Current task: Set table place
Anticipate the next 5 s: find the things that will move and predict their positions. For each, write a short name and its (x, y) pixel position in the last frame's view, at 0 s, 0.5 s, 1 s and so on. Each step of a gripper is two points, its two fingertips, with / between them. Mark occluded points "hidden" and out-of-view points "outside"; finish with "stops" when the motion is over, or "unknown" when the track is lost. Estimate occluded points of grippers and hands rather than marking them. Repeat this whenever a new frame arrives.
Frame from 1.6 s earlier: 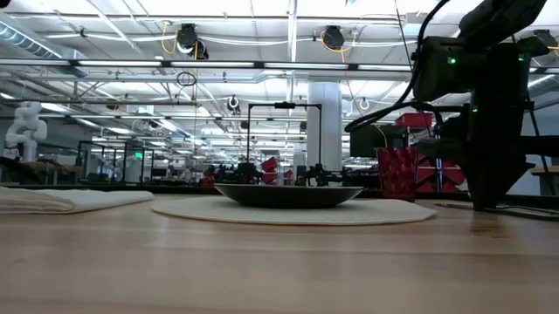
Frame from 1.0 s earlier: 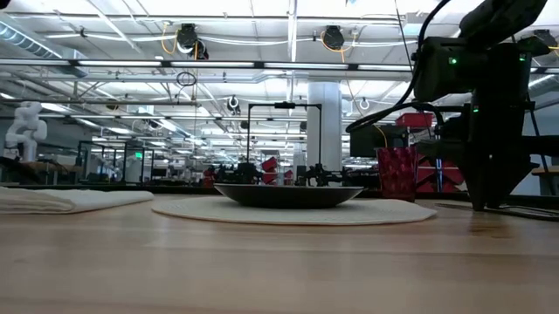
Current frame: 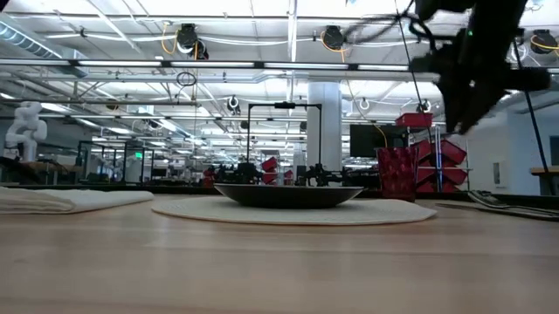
metal fork: hidden hidden hidden hidden hidden hidden hidden hidden (58, 170) (72, 174) (84, 188)
robot's left gripper: outside (63, 103)/(51, 96) (46, 151)/(47, 158) (53, 157)/(56, 161) (35, 179)/(44, 183) (16, 200)/(26, 204) (30, 205)/(31, 205) (39, 181)/(39, 181) (72, 166)/(72, 166) (85, 172)/(85, 172) (82, 190)/(82, 190)
robot's right gripper: (452, 134)/(462, 135) (358, 48)/(364, 54) (312, 68)/(318, 74) outside/(326, 4) outside outside outside outside outside outside outside

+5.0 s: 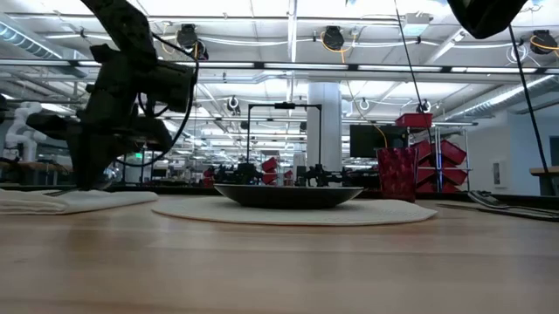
metal fork: (84, 188) (86, 190) (87, 192) (93, 192) (103, 194) (108, 194) (107, 194) (107, 194) (105, 194) stops
robot's left gripper: (82, 190)/(82, 190) (84, 195)/(84, 195) (89, 195)/(89, 195) (84, 195)/(92, 196) (107, 196)/(117, 196) (110, 196)/(120, 196) (96, 194)/(105, 195) (100, 199)/(110, 200) (87, 198)/(98, 199) (88, 197)/(98, 198) (69, 182)/(79, 184)

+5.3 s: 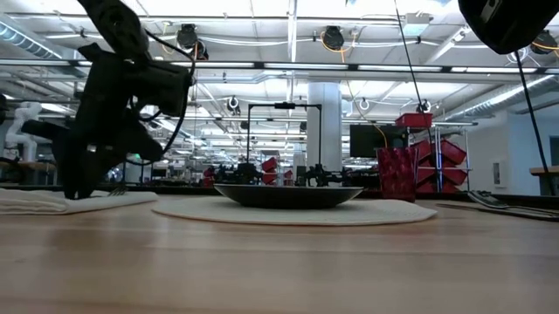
robot's left gripper: (68, 198)/(78, 200) (65, 199)/(74, 202) (69, 199)/(77, 201) (79, 170)/(86, 173) (111, 129)/(118, 128) (174, 77)/(179, 72) (203, 48)/(207, 42) (207, 47)/(211, 43) (213, 43)/(217, 38) (215, 41)/(219, 36) (202, 49)/(204, 44)
robot's right gripper: outside outside outside outside outside/(329, 5) (341, 6)/(342, 12) (348, 74)/(349, 74) (375, 117)/(375, 117) (365, 156)/(365, 156) (372, 154)/(372, 154) (357, 53)/(357, 53)

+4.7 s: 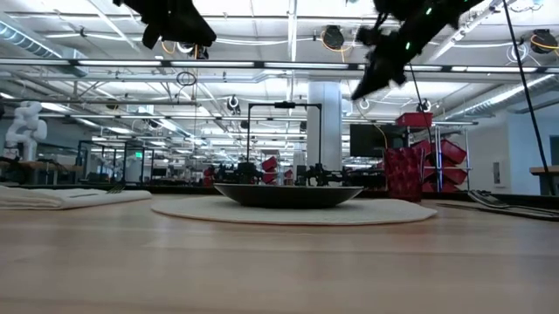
robot's left gripper: (213, 43)/(217, 39) (191, 40)/(193, 34) (167, 58)/(167, 53) (152, 64)/(151, 59) (150, 73)/(149, 68) (148, 75)/(145, 70) stops
robot's right gripper: (352, 105)/(352, 105) (371, 39)/(371, 39) (389, 45)/(389, 45) (415, 46)/(415, 46) (434, 49)/(434, 49) (454, 35)/(454, 35) (452, 43)/(452, 43) stops

